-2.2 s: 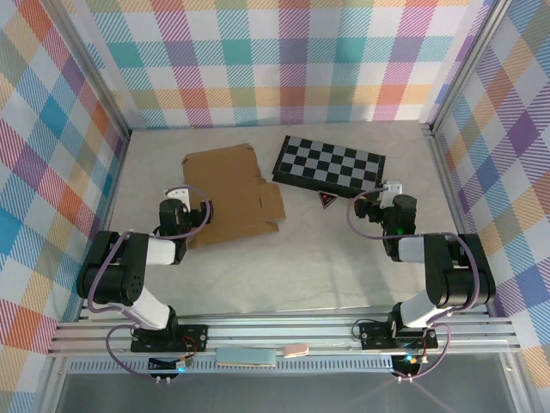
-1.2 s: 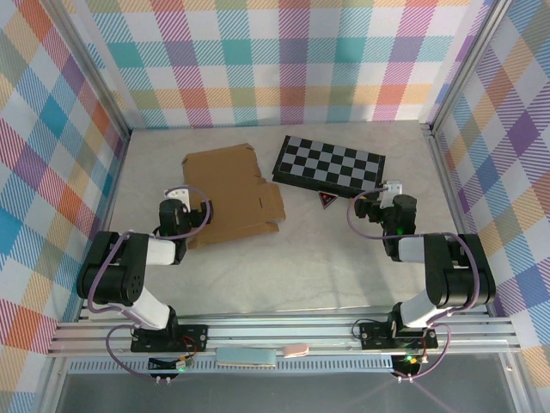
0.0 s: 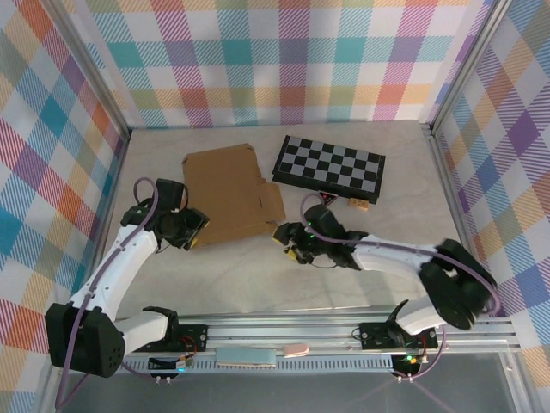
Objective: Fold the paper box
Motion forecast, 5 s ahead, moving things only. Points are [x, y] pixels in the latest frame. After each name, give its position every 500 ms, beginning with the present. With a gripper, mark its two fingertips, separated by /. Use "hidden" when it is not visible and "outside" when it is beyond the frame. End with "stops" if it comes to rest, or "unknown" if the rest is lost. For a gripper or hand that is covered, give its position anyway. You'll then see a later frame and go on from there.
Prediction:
brown cardboard box: [227, 197] [227, 197] [225, 195] [220, 186] [218, 169] [243, 156] [270, 157] [295, 162] [315, 165] [313, 169] [300, 183]
robot's left gripper: [195, 238]/[204, 225] [195, 229]/[204, 220] [188, 243]/[200, 236] [183, 243]/[196, 236] [172, 232]/[185, 224] [158, 198]/[174, 188] [194, 183]/[212, 181] [237, 157]/[254, 162] [260, 144]/[269, 148] [265, 157]/[266, 157] [245, 177]/[246, 177]
robot's right gripper: [275, 237]/[285, 249] [243, 237]/[249, 248] [236, 226]/[241, 237] [234, 221]/[234, 222] [226, 188]/[226, 188] [242, 140]/[242, 140] [286, 128]/[286, 128] [310, 128]/[310, 128] [318, 129]/[318, 129] [321, 120]/[322, 133] [314, 117]/[321, 145]

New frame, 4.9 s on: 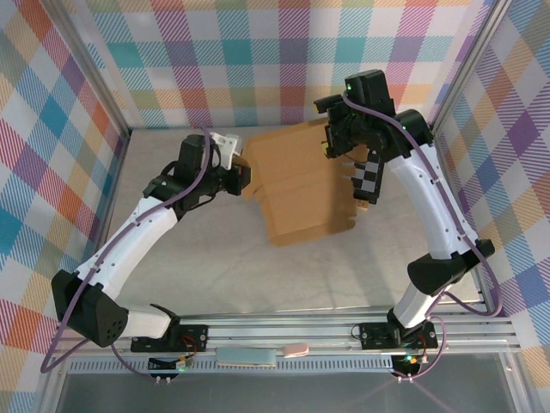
brown cardboard box: [302, 180] [290, 196] [286, 203] [286, 207] [285, 210] [282, 217] [276, 230] [276, 229] [276, 228] [284, 228] [291, 230]
robot's left gripper: [249, 172]/[250, 172] [239, 193]/[240, 193] [239, 194]/[239, 194] [237, 196]/[238, 196] [237, 199]/[238, 199] [226, 201]/[234, 204] [214, 181]/[228, 175] [229, 188]/[239, 177] [242, 186]/[251, 175] [207, 186]/[217, 177] [205, 213]/[209, 210]
robot's right gripper: [317, 111]/[323, 140] [297, 139]/[306, 165] [276, 148]/[282, 166] [277, 153]/[281, 164] [279, 157]/[279, 159] [277, 163]/[277, 164] [275, 181]/[275, 181] [278, 179]/[278, 179] [279, 178]/[279, 178] [282, 185]/[282, 185] [279, 179]/[279, 179]

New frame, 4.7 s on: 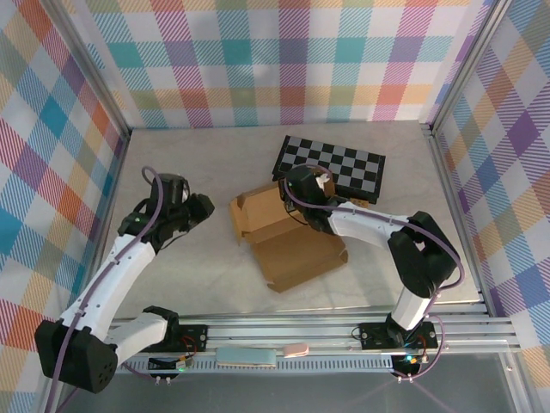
brown cardboard box: [289, 229] [292, 231] [285, 221] [286, 219] [288, 221] [291, 223] [290, 224] [279, 214] [278, 219] [275, 218] [272, 217]
robot's left gripper: [203, 209]/[209, 205] [209, 209]/[211, 207] [223, 226]/[226, 226] [233, 219]/[238, 219] [236, 217]/[244, 218] [238, 218]/[248, 219] [236, 217]/[247, 218] [230, 218]/[242, 219] [226, 226]/[238, 227] stops
robot's right gripper: [281, 181]/[281, 182] [282, 186]/[282, 186] [277, 179]/[277, 180] [276, 179]/[276, 179] [276, 179]/[276, 179] [275, 181]/[275, 181] [275, 181]/[275, 181] [271, 177]/[271, 177] [270, 188]/[270, 188] [267, 188]/[267, 188] [262, 186]/[262, 186]

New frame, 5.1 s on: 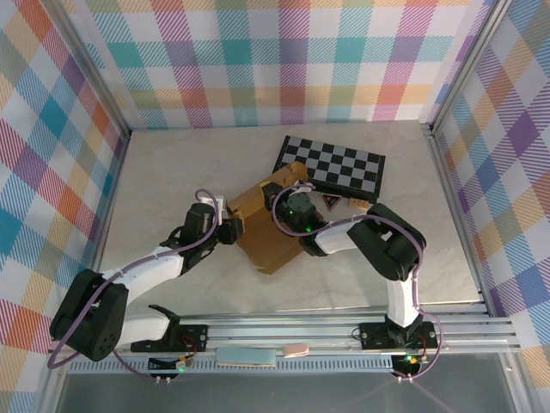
brown cardboard box: [272, 217] [272, 217] [274, 217] [275, 216] [278, 216] [277, 216] [277, 208] [276, 192] [274, 185] [275, 190] [277, 193]
robot's left gripper: [229, 222]/[240, 223] [230, 220]/[240, 219] [232, 219]/[240, 218] [233, 214]/[238, 213] [235, 209]/[239, 208] [234, 211]/[240, 210] [234, 209]/[235, 209] [228, 186]/[229, 186] [222, 182]/[223, 182] [223, 189]/[224, 189] [226, 189]/[227, 189]
robot's right gripper: [262, 186]/[262, 186] [262, 185]/[262, 185] [262, 184]/[262, 184] [264, 182]/[264, 182] [268, 181]/[268, 181] [267, 182]/[267, 182] [267, 180]/[267, 184] [283, 138]/[292, 160] [288, 119]/[306, 132] [294, 139]/[312, 150] [288, 138]/[303, 149]

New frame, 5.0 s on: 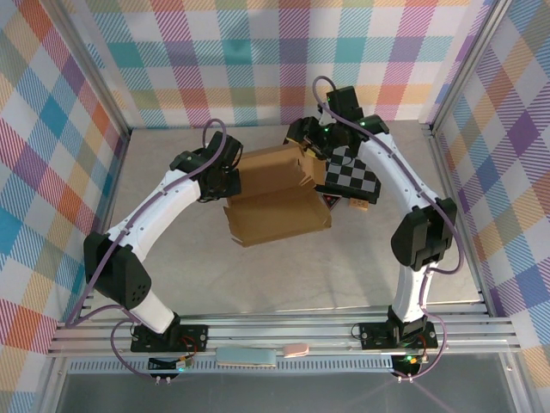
brown cardboard box: [277, 193] [278, 190] [278, 190] [279, 189] [279, 188] [279, 189] [280, 176] [278, 170] [279, 168] [281, 167] [284, 165]
robot's left gripper: [226, 189]/[227, 189] [228, 185]/[229, 185] [228, 185]/[229, 185] [228, 185]/[229, 185] [229, 182]/[230, 182] [229, 182]/[230, 182] [228, 172]/[229, 172] [228, 169]/[229, 169] [224, 166]/[225, 165] [226, 168]/[227, 167] [239, 167]/[239, 167]
robot's right gripper: [288, 138]/[302, 149] [295, 138]/[308, 151] [311, 171]/[322, 180] [310, 175]/[322, 182] [303, 172]/[311, 177] [296, 174]/[305, 179] [322, 160]/[334, 171] [318, 182]/[321, 187] [316, 187]/[320, 192] [337, 132]/[346, 138] [334, 134]/[338, 139]

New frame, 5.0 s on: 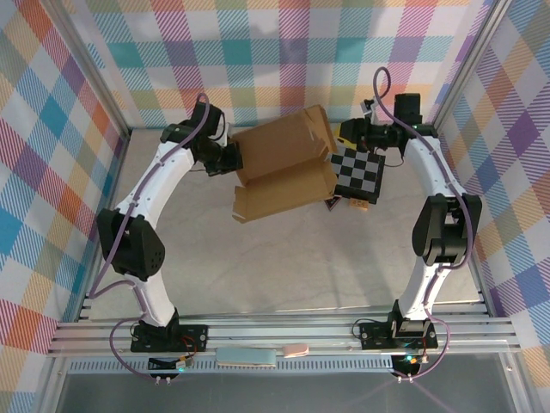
robot's right gripper: [334, 134]/[338, 139] [327, 134]/[331, 138] [318, 136]/[325, 137] [310, 139]/[318, 137] [305, 143]/[314, 141] [310, 144]/[312, 143] [308, 145]/[313, 143] [304, 148]/[312, 145] [305, 148]/[315, 145] [311, 148]/[312, 148] [314, 144]/[315, 144]

